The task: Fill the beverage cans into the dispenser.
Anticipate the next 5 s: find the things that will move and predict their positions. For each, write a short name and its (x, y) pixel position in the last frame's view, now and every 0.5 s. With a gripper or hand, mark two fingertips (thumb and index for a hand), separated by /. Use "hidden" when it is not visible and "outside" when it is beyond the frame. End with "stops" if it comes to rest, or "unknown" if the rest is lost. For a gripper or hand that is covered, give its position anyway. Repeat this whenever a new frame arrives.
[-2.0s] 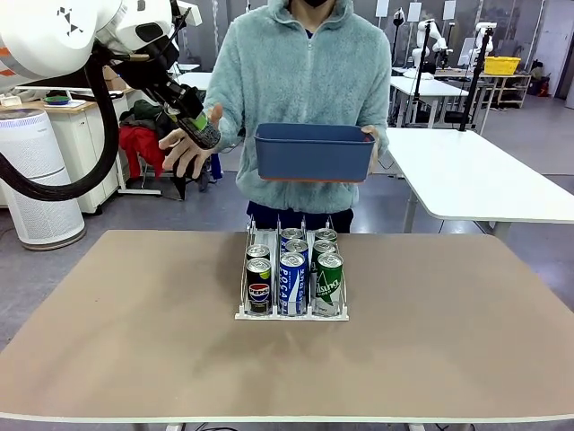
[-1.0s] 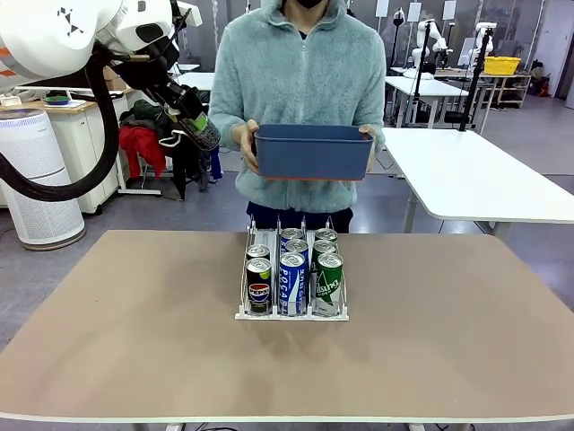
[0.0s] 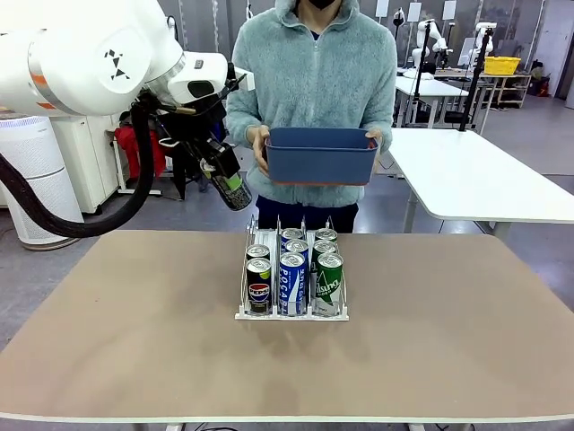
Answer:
black and lime soda can: (228, 184) (239, 203) (251, 221) (259, 244) (264, 272) (257, 286) (254, 288) (250, 289) (251, 281) (252, 273) (255, 278)
black Pepsi can: (259, 286) (259, 286) (259, 286) (259, 286) (259, 286) (259, 286) (259, 286) (260, 286) (262, 279) (263, 272) (264, 271)
black Pepsi can: (258, 271) (258, 271) (258, 271) (258, 271) (258, 271) (258, 271) (258, 271) (258, 271) (260, 265) (262, 258) (261, 258)
robot's left gripper: (234, 184)/(218, 172) (235, 185)/(219, 173) (254, 216)/(235, 200) (277, 254)/(257, 234) (279, 284)/(261, 263) (263, 290)/(247, 271) (262, 292)/(247, 273) (256, 293)/(242, 275) (256, 291)/(243, 274) (255, 277)/(242, 261) (262, 285)/(249, 271)

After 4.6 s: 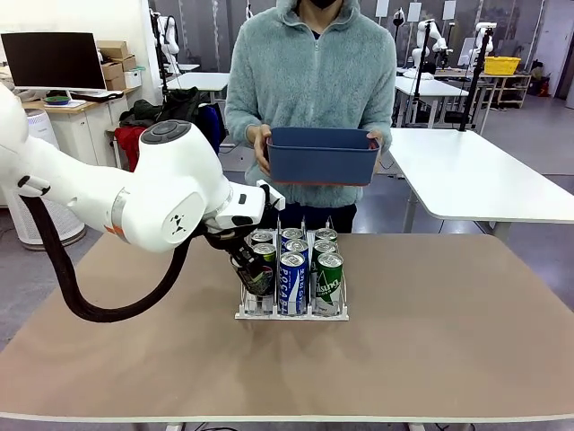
black and lime soda can: (252, 271) (256, 280) (259, 287) stops
robot's left gripper: (256, 276)/(242, 260) (263, 287)/(250, 273) (265, 288)/(248, 270) (267, 283)/(244, 260) (268, 276)/(245, 253) (269, 279)/(246, 256) (254, 234)/(236, 214) (202, 156)/(194, 140) (173, 83)/(168, 64) (174, 57)/(158, 33) (174, 41)/(150, 15)

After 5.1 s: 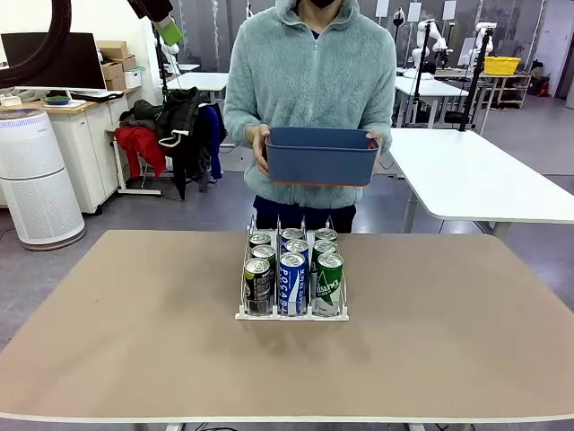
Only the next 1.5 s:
blue plastic bin: (321, 156) (341, 159) (360, 163) (376, 165)
hand on the left: (267, 132)/(267, 170) (284, 133)/(286, 167) (301, 134)/(305, 164) (315, 135)/(320, 162)
hand on the right: (367, 135)/(376, 163) (383, 138)/(390, 164) (398, 142)/(404, 165) (411, 145)/(415, 165)

